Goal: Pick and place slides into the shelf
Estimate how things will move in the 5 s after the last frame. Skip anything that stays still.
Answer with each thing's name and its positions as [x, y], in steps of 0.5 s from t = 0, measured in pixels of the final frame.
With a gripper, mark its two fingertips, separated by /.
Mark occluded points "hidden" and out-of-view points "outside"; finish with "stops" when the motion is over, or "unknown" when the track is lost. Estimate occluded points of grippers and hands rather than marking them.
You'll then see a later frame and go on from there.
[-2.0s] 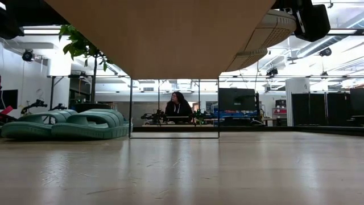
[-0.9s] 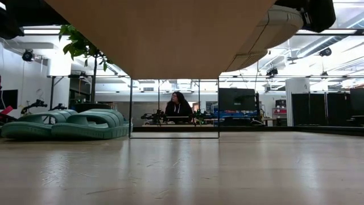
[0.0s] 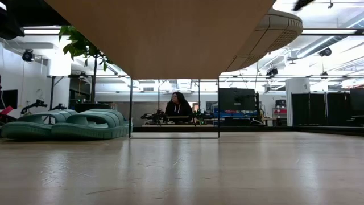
white slide sandal: [260, 37] [260, 37] [260, 37] [253, 38] [248, 40] stops
robot's left gripper: [124, 10]/[126, 9] [124, 11]/[127, 10] [124, 11]/[127, 10] [125, 11]/[127, 10] [124, 11]/[127, 10] [125, 10]/[127, 8] outside outside outside outside [128, 15]/[123, 8]
robot's right gripper: outside/[299, 8] [334, 3]/[337, 8] [323, 27]/[323, 27] [289, 29]/[289, 29] [288, 27]/[288, 27] outside outside outside outside outside [262, 2]/[262, 2]

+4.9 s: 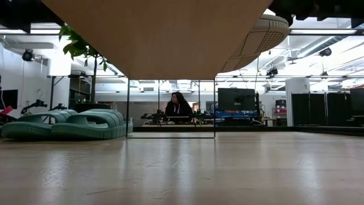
green slide sandal: [41, 124] [41, 124] [41, 124] [41, 124] [41, 124] [41, 124] [41, 124] [41, 124] [42, 124] [43, 124] [45, 112]
robot's left gripper: [129, 8]/[125, 0] [114, 30]/[110, 25] [102, 64]/[98, 64] [99, 86]/[95, 88] [82, 87]/[76, 90] [59, 85]/[52, 91] [54, 93]/[45, 101] [48, 100]/[39, 109] [48, 108]/[45, 118] [47, 113]/[45, 122] [46, 109]/[46, 109]
robot's right gripper: [263, 2]/[263, 2] [262, 3]/[262, 4] [262, 2]/[262, 2] outside [262, 5]/[262, 5] [262, 7]/[262, 7] stops

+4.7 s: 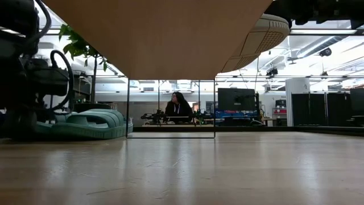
green slide sandal: [43, 124] [45, 104] [48, 84] [60, 65] [70, 41] hidden hidden hidden hidden hidden hidden
robot's left gripper: [47, 116]/[46, 117] [49, 94]/[49, 94] [54, 70]/[54, 70] [62, 55]/[62, 55] [72, 34]/[72, 34] [86, 11]/[86, 11] outside outside outside outside outside
robot's right gripper: [262, 9]/[262, 9] [262, 9]/[262, 9] [262, 9]/[262, 9] [262, 9]/[262, 9] [262, 9]/[262, 9] [262, 8]/[262, 8] outside outside outside outside outside

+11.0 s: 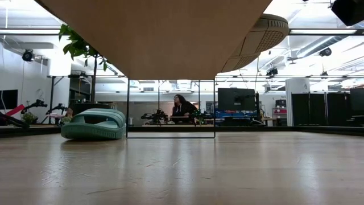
green slide sandal: [117, 6] [100, 9] [100, 9] [108, 7] [107, 7] [106, 7] [106, 7] [107, 7] hidden [206, 6] [205, 6]
robot's right gripper: outside [234, 3]/outside outside outside outside outside outside outside outside outside outside

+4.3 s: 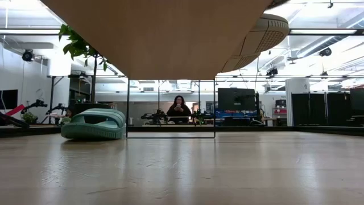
green slide sandal: [208, 6] [205, 6] [205, 6] [206, 6] [206, 6] [205, 6] [196, 6] hidden hidden [119, 9] [108, 9]

